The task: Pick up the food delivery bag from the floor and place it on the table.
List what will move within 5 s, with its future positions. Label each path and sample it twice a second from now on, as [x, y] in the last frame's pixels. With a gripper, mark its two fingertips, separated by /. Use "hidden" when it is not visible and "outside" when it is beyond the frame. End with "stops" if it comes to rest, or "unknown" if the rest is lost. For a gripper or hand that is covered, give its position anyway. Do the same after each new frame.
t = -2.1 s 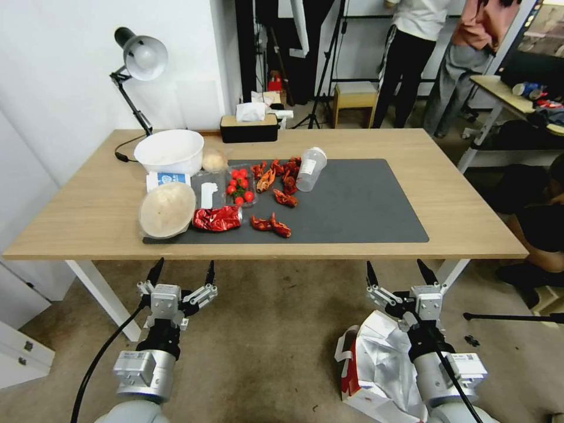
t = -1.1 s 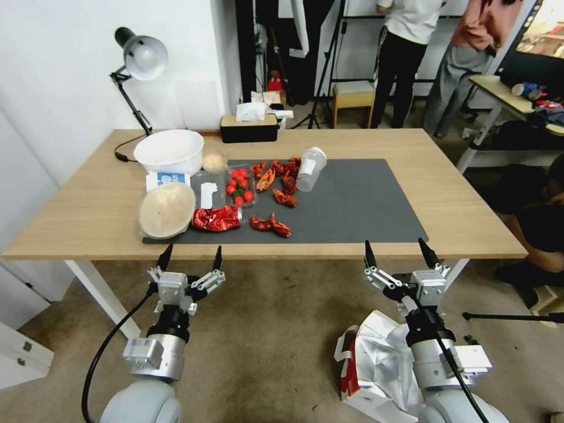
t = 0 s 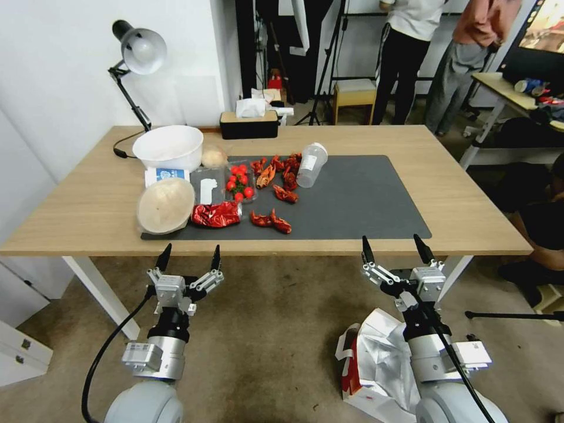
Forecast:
red and white delivery bag: [389, 371] [389, 369] [391, 368] [393, 366] [396, 364] [398, 363] [399, 362] [402, 360] [405, 359] [408, 357] [412, 355]

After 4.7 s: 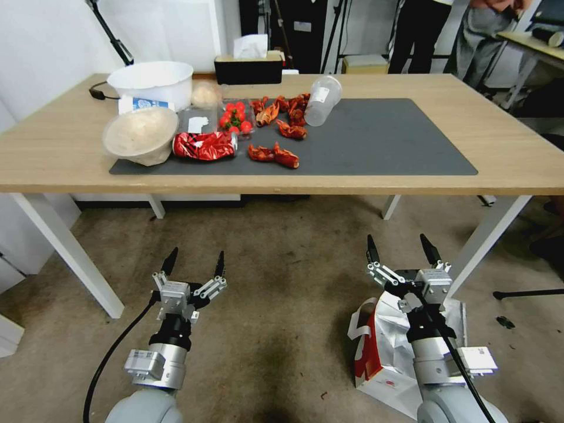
red and white delivery bag: [410, 356] [413, 354] [417, 352] [421, 350] [426, 348] [431, 346] [436, 344] [439, 343] stops
robot's right gripper: [421, 236]/[371, 237] [419, 236]/[369, 237] [423, 236]/[372, 236] [424, 234]/[373, 234] [424, 234]/[373, 234] [424, 234]/[373, 234] [425, 234]/[374, 233] [428, 235]/[377, 235] [431, 237]/[380, 236] [450, 249]/[400, 247] [504, 277]/[451, 270]

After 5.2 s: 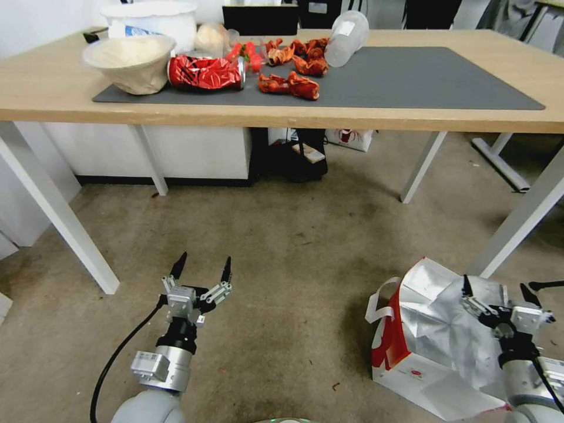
red and white delivery bag: [441, 342] [441, 342] [441, 342] [441, 342] [441, 342] [439, 341] [437, 336] [430, 332] [421, 328] [414, 328] [414, 344]
robot's right gripper: [521, 284]/[466, 276] [541, 295]/[485, 285] [541, 293]/[487, 283] [531, 299]/[482, 289] [510, 300]/[484, 295] [496, 299]/[496, 299] [491, 292]/[491, 292] [453, 249]/[453, 250] [411, 223]/[411, 223] [393, 228]/[393, 228] [395, 242]/[395, 242]

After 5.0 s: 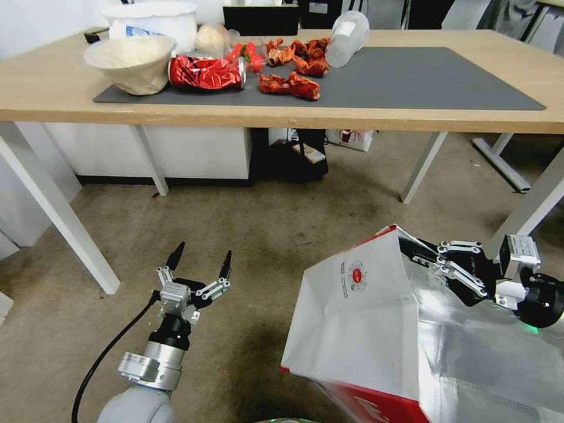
robot's left gripper: [186, 243]/[231, 252] [191, 243]/[235, 253] [191, 242]/[236, 253] [190, 243]/[234, 253] [189, 243]/[233, 252] [187, 243]/[232, 252] [184, 243]/[228, 251] [180, 241]/[225, 248] [178, 240]/[223, 248] [174, 239]/[220, 246] [172, 240]/[219, 247]
robot's right gripper: [395, 242]/[395, 242] [394, 244]/[393, 244] [395, 245]/[395, 246] [395, 248]/[395, 248] [397, 252]/[397, 252] [395, 255]/[395, 255] [394, 255]/[394, 255] [395, 256]/[395, 256] [395, 254]/[395, 254] [395, 255]/[395, 255] [395, 259]/[395, 259]

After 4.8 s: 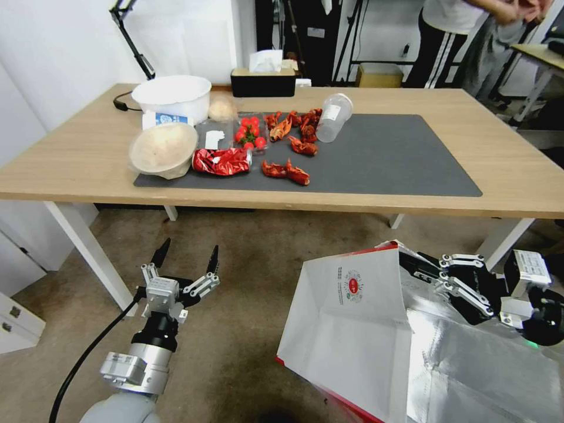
red and white delivery bag: [416, 353] [414, 355] [412, 355] [412, 355] [412, 355] [411, 355] [411, 355] [411, 355] [411, 355] [404, 341] [395, 323]
robot's right gripper: [395, 256]/[395, 256] [395, 258]/[395, 258] [394, 261]/[394, 261] [393, 261]/[393, 261] [393, 260]/[393, 261] [392, 261]/[392, 262] [392, 262]/[392, 262] [392, 262]/[392, 263] [393, 261]/[393, 261] [392, 261]/[392, 261] [392, 245]/[392, 245]

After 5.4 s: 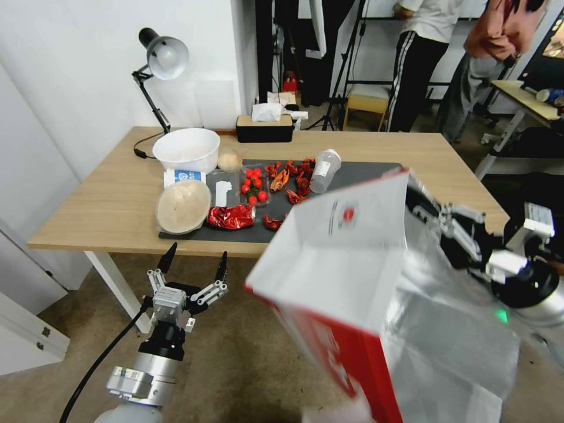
red and white delivery bag: [388, 308] [399, 249] [410, 190] [416, 172] [421, 164] [399, 162] stops
robot's left gripper: [178, 244]/[226, 253] [184, 247]/[232, 257] [189, 250]/[237, 260] [189, 251]/[236, 261] [189, 250]/[237, 260] [188, 249]/[236, 259] [186, 247]/[234, 257] [185, 247]/[233, 257] [185, 251]/[231, 259] [170, 257]/[215, 261] [170, 261]/[214, 265]
robot's right gripper: [400, 189]/[400, 189] [422, 120]/[421, 120] [468, 81]/[468, 81] [484, 97]/[484, 97] [493, 101]/[485, 96] [508, 105]/[482, 91] [514, 98]/[475, 90] [494, 160]/[439, 160] [456, 233]/[409, 234] [441, 248]/[398, 251] [448, 243]/[403, 245]

